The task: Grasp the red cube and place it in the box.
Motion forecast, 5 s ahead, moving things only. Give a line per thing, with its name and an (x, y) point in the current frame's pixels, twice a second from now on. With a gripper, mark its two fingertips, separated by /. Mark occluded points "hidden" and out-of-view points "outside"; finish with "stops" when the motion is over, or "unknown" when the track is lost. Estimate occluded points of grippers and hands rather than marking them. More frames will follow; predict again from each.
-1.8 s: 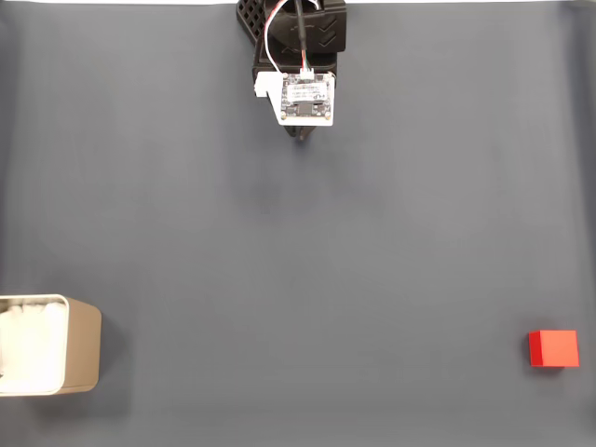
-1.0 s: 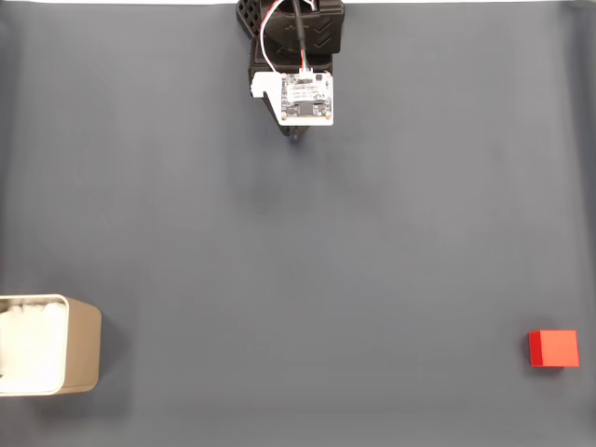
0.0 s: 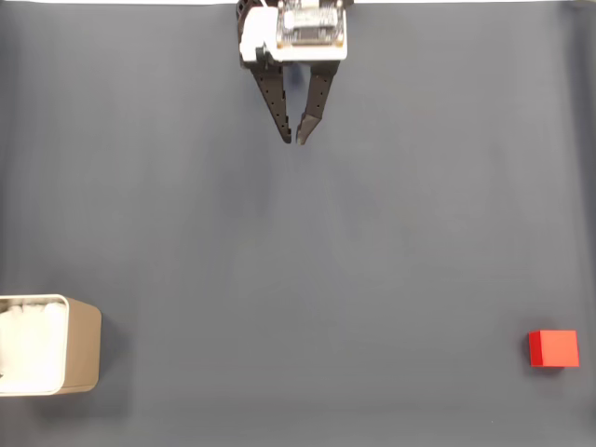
black gripper: (288, 142)/(301, 143) (304, 158)/(317, 159) (320, 175)/(333, 175) (360, 190)/(372, 189) (409, 197)/(423, 192) (452, 205)/(472, 195) (476, 228)/(515, 204) (495, 256)/(544, 219) (508, 282)/(558, 238) (515, 302)/(564, 256) (520, 317)/(569, 273)

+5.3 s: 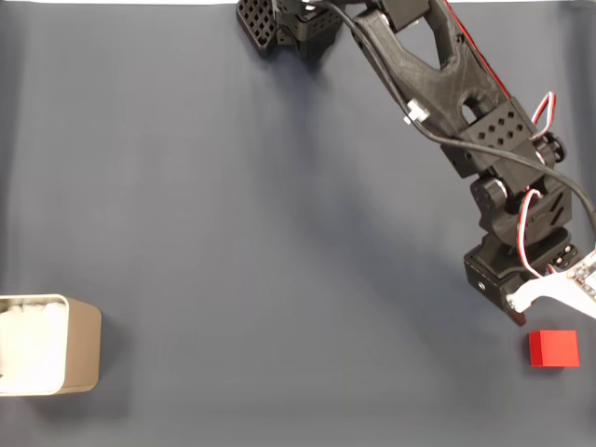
red cube: (553, 348) (553, 348) (555, 349) (560, 350) (563, 350) (565, 347) (569, 341) (570, 339) stops
black gripper: (521, 324)/(570, 281) (523, 336)/(571, 296) (529, 348)/(574, 307) (541, 361)/(580, 317) (545, 366)/(581, 323) (549, 365)/(580, 328) (555, 360)/(583, 329) (556, 358)/(585, 327) stops

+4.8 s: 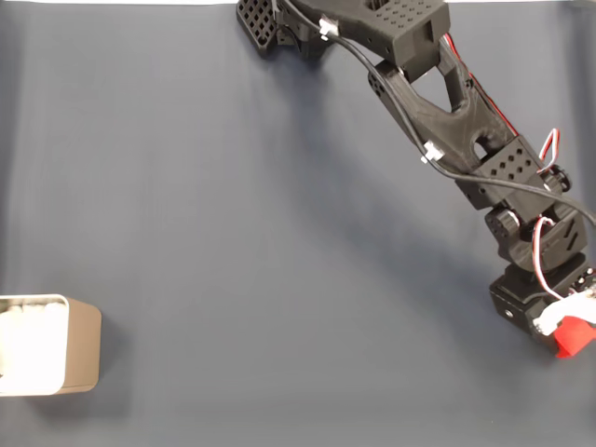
red cube: (571, 334) (568, 337) (546, 342) (494, 354) (442, 367) (371, 377) (288, 381) (214, 378) (132, 371) (73, 367) (43, 361)
black gripper: (556, 353)/(587, 324) (552, 357)/(584, 328) (528, 362)/(567, 332) (474, 373)/(518, 350) (419, 384)/(469, 368) (347, 392)/(399, 387) (263, 394)/(317, 399) (188, 388)/(242, 401) (106, 379)/(158, 400) (49, 371)/(96, 398) (20, 366)/(65, 393)

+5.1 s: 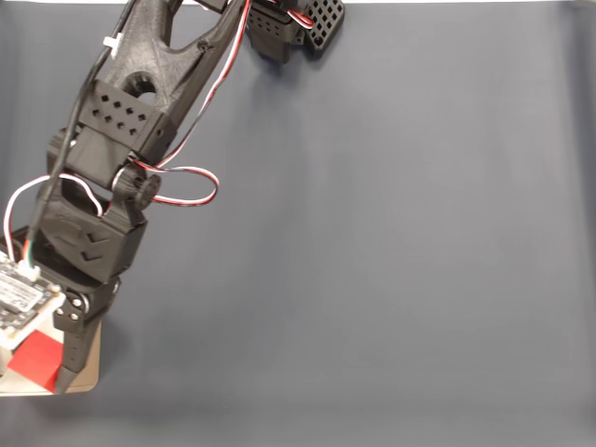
red cube: (37, 359) (11, 345) (2, 337) (2, 337) (18, 337) (38, 336) stops
black gripper: (14, 365)/(59, 392) (0, 352)/(30, 377) (0, 342)/(13, 368) (0, 342)/(13, 368) (0, 342)/(58, 368) (0, 342)/(115, 368) (62, 345)/(158, 363) (139, 348)/(197, 358) (216, 352)/(236, 352) (303, 218)/(315, 217) (299, 190)/(310, 191)

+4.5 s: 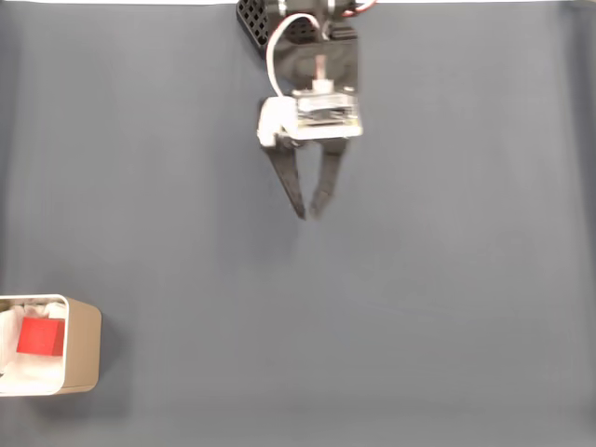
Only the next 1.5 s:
black gripper: (303, 218)/(315, 217) (299, 190)/(310, 191) (295, 163)/(305, 165) (291, 135)/(300, 139)

